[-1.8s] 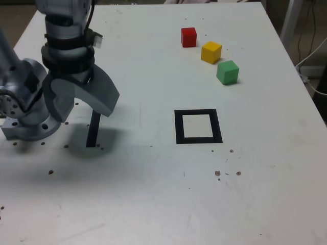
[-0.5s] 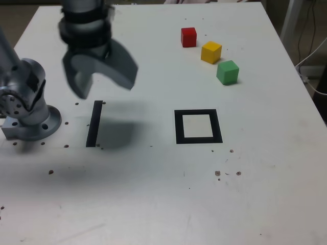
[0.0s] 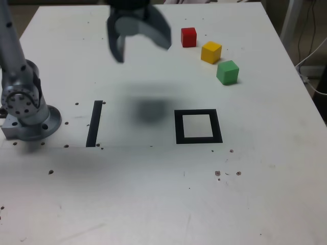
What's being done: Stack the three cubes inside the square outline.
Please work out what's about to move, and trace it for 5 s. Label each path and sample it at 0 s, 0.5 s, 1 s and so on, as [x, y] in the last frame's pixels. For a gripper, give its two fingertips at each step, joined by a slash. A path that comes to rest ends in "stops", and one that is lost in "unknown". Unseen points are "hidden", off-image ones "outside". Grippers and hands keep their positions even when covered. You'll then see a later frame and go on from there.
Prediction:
red cube: [189, 37] [189, 37] [189, 37] [189, 37] [188, 37] [187, 38] [186, 36] [186, 26] [181, 48] [179, 70] [186, 90]
gripper: [169, 59]/[125, 56] [195, 34]/[155, 34] [205, 27]/[170, 28] [209, 37]/[177, 37] [205, 45]/[181, 44] [193, 46]/[183, 45] [191, 47]/[181, 46] [192, 36]/[181, 35] [185, 51]/[172, 48] [188, 87]/[174, 84] [200, 111]/[185, 108]

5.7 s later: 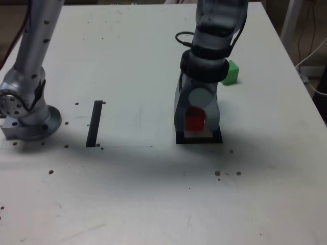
yellow cube: hidden hidden [211, 53] [211, 53] [211, 53] [212, 53] [214, 53] [213, 52] [209, 53] [204, 57] [197, 74]
gripper: [201, 131]/[187, 128] [225, 139]/[182, 131] [220, 97]/[177, 93] [222, 50]/[185, 52] [228, 45]/[198, 50] [233, 58]/[208, 62] [218, 60]/[210, 61] [218, 61]/[209, 63] [217, 57]/[207, 58] [213, 64]/[200, 63] [201, 85]/[187, 83]

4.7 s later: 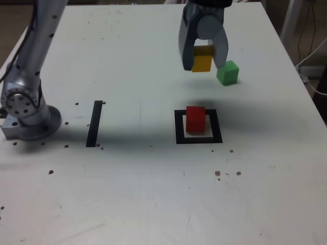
yellow cube: [202, 59] [194, 85] [196, 92] [197, 99] [197, 105] stops
green cube: [227, 72] [227, 72] [227, 72] [227, 72] [227, 72] [227, 72] [227, 72] [227, 72] [227, 72] [226, 70] [222, 65]
gripper: [207, 71]/[193, 70] [200, 97]/[185, 95] [207, 111]/[192, 109] [205, 114]/[190, 112] [211, 117]/[190, 115] [230, 119]/[184, 114] [225, 86]/[181, 85] [245, 55]/[206, 59] [245, 68]/[213, 70] [232, 80]/[221, 80] [233, 81]/[222, 81]

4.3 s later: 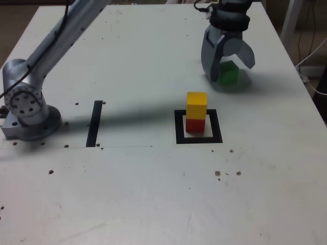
green cube: [227, 72] [223, 67] [220, 62] [216, 56] [196, 66] [197, 74] [197, 82] [198, 90] stops
gripper: [238, 79]/[216, 80] [233, 81]/[222, 81] [233, 81]/[222, 81] [222, 65]/[209, 65] [204, 77]/[189, 75] [204, 90]/[189, 87] [207, 97]/[192, 95] [230, 105]/[185, 96] [221, 79]/[172, 74] [156, 81]/[108, 74] [122, 110]/[76, 101]

